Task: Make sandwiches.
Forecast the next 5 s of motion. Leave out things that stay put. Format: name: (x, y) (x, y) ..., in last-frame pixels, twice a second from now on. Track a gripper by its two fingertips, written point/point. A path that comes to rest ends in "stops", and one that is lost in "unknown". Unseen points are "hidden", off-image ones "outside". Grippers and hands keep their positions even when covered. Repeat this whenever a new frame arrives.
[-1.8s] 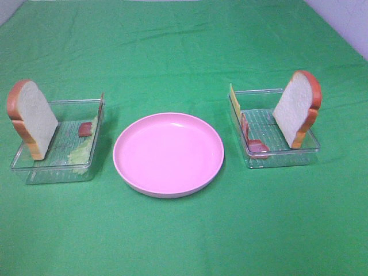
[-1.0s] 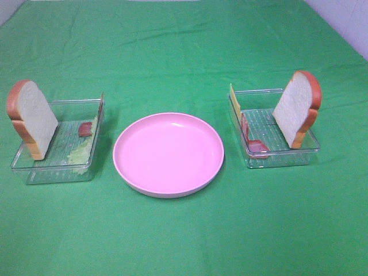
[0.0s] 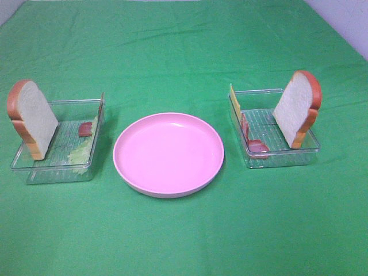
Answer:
white bread slice: (32, 119) (32, 119) (32, 119) (32, 119) (32, 119) (30, 116) (23, 99) (27, 63) (74, 33) (148, 77) (175, 124)
left gripper: outside outside outside outside (7, 102)/(44, 99) (7, 100)/(34, 99) (3, 85)/(21, 83) (0, 75)/(12, 73) outside (126, 64)/(141, 61) (159, 111)/(171, 110)

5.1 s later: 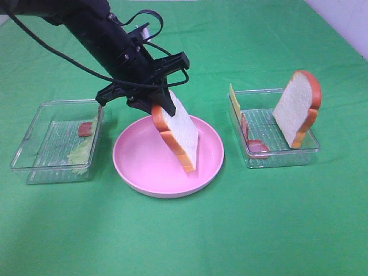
white bread slice: (176, 129) (185, 135) (186, 138) (181, 141) (174, 147) (167, 154) stops
left gripper: (160, 117)/(173, 116) (168, 122)/(181, 121) (167, 126)/(181, 124) (156, 132)/(182, 127) (140, 121)/(178, 114) (122, 95)/(165, 89) (87, 82)/(136, 79) (52, 86)/(106, 87) (42, 132)/(93, 137) (62, 139)/(108, 143) (78, 140)/(103, 142)

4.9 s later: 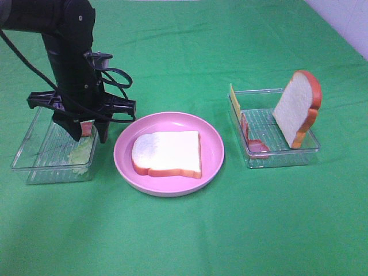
pale green lettuce leaf: (84, 148) (92, 139) (100, 130) (114, 119) (181, 102) (184, 132) (164, 145) (159, 150) (157, 152) stops
left gripper: (77, 141)/(103, 143) (87, 130)/(106, 131) (97, 118)/(109, 120) (111, 107)/(116, 108) (173, 95)/(178, 95) (171, 128)/(175, 129) (146, 137)/(151, 137) (134, 136)/(167, 133) (113, 98)/(158, 96) (78, 79)/(124, 78) (71, 85)/(109, 84)

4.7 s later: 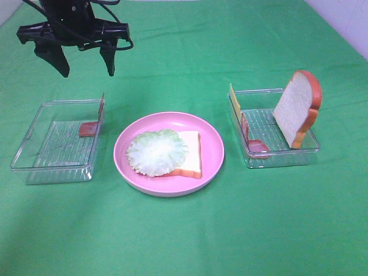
bacon strip: (93, 121) (93, 121) (93, 121) (93, 121) (93, 121) (125, 103) (192, 110) (192, 131) (176, 144) (170, 147) (168, 148)
left gripper: (66, 77)/(111, 76) (73, 88)/(108, 88) (81, 100)/(105, 100) (89, 108)/(102, 109) (97, 106)/(101, 106) (127, 83)/(131, 83) (184, 97)/(189, 97) (179, 117)/(183, 117) (150, 129)/(158, 131) (136, 124)/(167, 133) (122, 101)/(167, 115)

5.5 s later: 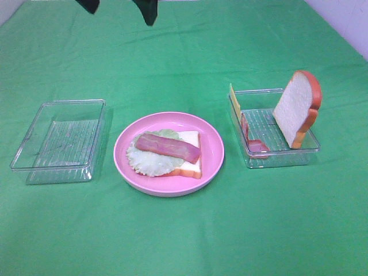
right gripper: outside outside outside outside outside outside (308, 108)/(347, 114) (275, 94)/(311, 98) (240, 113)/(274, 113) (237, 128)/(259, 127) (245, 123)/(250, 123)

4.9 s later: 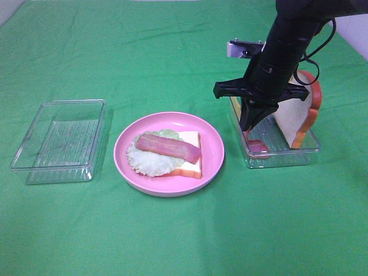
bacon strip: (253, 141) (252, 118) (202, 95) (150, 107) (137, 137) (155, 138) (167, 139) (169, 144) (171, 148) stops
right gripper: (243, 130)/(247, 130) (253, 104)/(258, 104) (205, 70)/(209, 73) (149, 77)/(152, 82) (145, 118)/(148, 122) (162, 128)/(176, 132) (176, 126)/(199, 128) (191, 108)/(217, 107) (205, 90)/(235, 87) (215, 87)/(245, 84) (222, 100)/(245, 99)

